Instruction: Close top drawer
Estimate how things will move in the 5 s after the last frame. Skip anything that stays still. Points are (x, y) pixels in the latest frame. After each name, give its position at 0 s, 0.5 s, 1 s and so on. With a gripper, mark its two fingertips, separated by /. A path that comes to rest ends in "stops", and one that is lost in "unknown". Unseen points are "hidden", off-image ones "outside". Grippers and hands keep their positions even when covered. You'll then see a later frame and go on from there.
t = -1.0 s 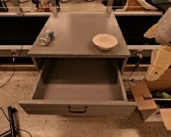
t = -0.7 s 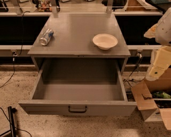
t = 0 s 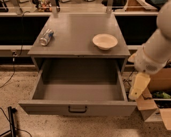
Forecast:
white gripper with yellow fingers: (132, 98)/(129, 60) (119, 102)/(117, 77) (110, 96)/(111, 90) (110, 105)/(109, 102) (109, 113)/(109, 109) (108, 116)/(108, 112) (105, 118)/(104, 115) (101, 121)/(101, 117) (99, 120)/(98, 116) (97, 117)/(97, 114) (94, 114)/(94, 111)

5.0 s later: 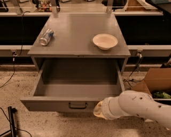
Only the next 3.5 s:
gray drawer with black handle: (79, 86) (79, 81) (80, 77) (80, 74) (80, 71) (80, 70) (80, 69) (80, 68)
white gripper with yellow fingers: (94, 114)/(94, 111) (94, 104)/(94, 102) (92, 96)/(92, 94) (93, 91)/(93, 89) (93, 86)/(94, 84) (91, 83)/(91, 81) (86, 81)/(87, 78) (87, 83)/(87, 81)

